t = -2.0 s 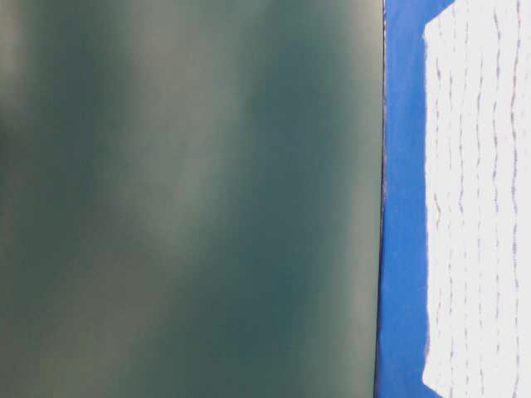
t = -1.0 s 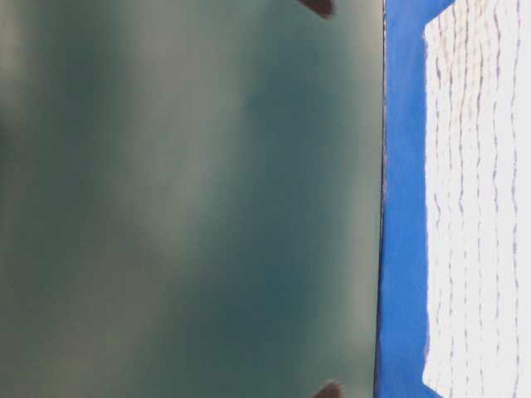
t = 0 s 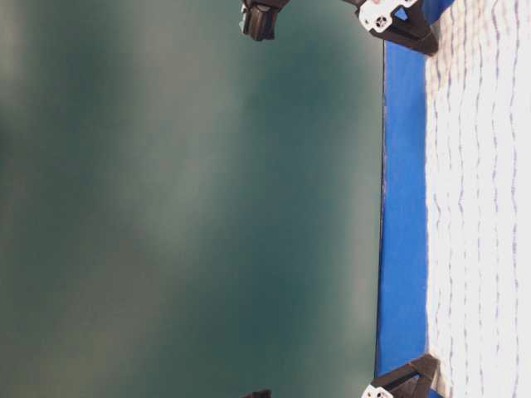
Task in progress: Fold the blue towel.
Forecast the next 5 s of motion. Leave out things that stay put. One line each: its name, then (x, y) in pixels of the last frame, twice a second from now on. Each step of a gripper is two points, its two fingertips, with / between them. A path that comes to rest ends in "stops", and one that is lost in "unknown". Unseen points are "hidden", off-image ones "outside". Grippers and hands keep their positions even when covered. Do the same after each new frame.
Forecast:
white towel with blue stripes: (480, 201) (480, 201) (479, 201) (476, 201) (480, 200) (504, 199) (511, 199) stops
right gripper: (432, 55)/(437, 50) (424, 51)/(429, 46) (416, 47)/(420, 43) (407, 47)/(411, 43) (397, 42)/(401, 38) outside outside outside outside outside outside
left gripper: (428, 355)/(438, 361) (423, 359)/(431, 364) (417, 363)/(422, 367) (404, 362)/(411, 367) (392, 371)/(399, 376) outside outside outside outside outside outside

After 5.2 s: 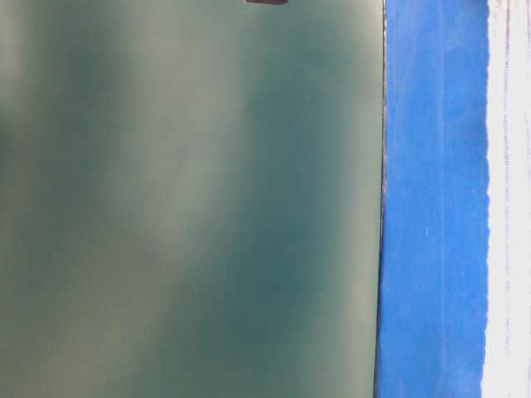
white towel with blue stripes: (512, 201) (488, 200) (451, 199) (430, 205) (417, 186) (407, 92) (439, 62) (449, 104) (455, 157) (471, 186) (480, 195)
right gripper: outside outside outside outside (263, 93)/(268, 89) (258, 124)/(262, 120) (288, 108)/(292, 104) (299, 138)/(304, 134) (308, 177)/(312, 173) (287, 179)/(292, 174) (251, 126)/(257, 121)
left gripper: outside outside outside outside (372, 235)/(382, 243) (363, 54)/(375, 61) (430, 7)/(441, 8) (472, 72)/(484, 76) (509, 157)/(522, 165) (397, 213)/(412, 221) (293, 265)/(305, 272)

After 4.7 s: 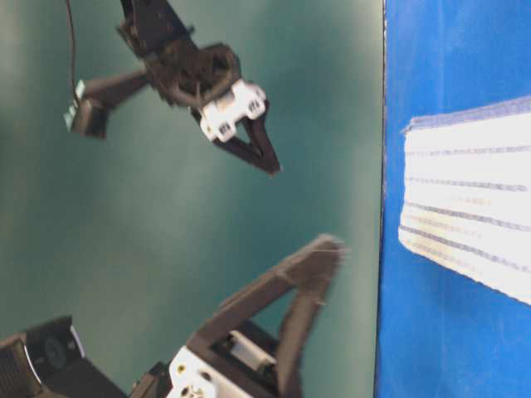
white towel with blue stripes: (480, 195) (480, 195) (480, 195) (480, 195) (480, 195) (479, 195) (471, 195) (460, 195) (478, 196) (496, 196) (501, 196)
right gripper: (273, 175)/(279, 170) (238, 97)/(245, 92) (296, 111)/(303, 105) (355, 124)/(361, 118) (413, 138)/(420, 131) (412, 133)/(417, 129) (399, 135)/(404, 131) (381, 142)/(386, 138) (419, 128)/(424, 122) (458, 115)/(464, 107) (487, 107)/(491, 94)
left gripper: (326, 237)/(342, 246) (273, 281)/(283, 288) (320, 261)/(329, 267) (366, 240)/(375, 245) (413, 219)/(422, 224) (411, 225)/(417, 229) (394, 229)/(400, 233) (381, 242)/(387, 246) (436, 259)/(446, 266) (484, 276)/(494, 285) (503, 287)/(509, 303)

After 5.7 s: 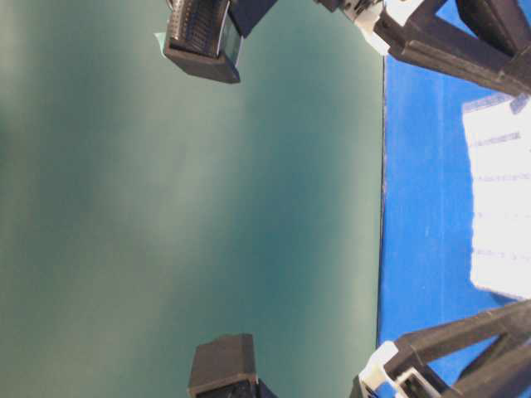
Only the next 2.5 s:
right gripper: (529, 95)/(529, 76) (467, 106)/(501, 85) (231, 62)/(242, 52) outside outside outside
left gripper: (529, 304)/(529, 328) (453, 317)/(499, 349) (232, 363)/(247, 371) outside outside outside

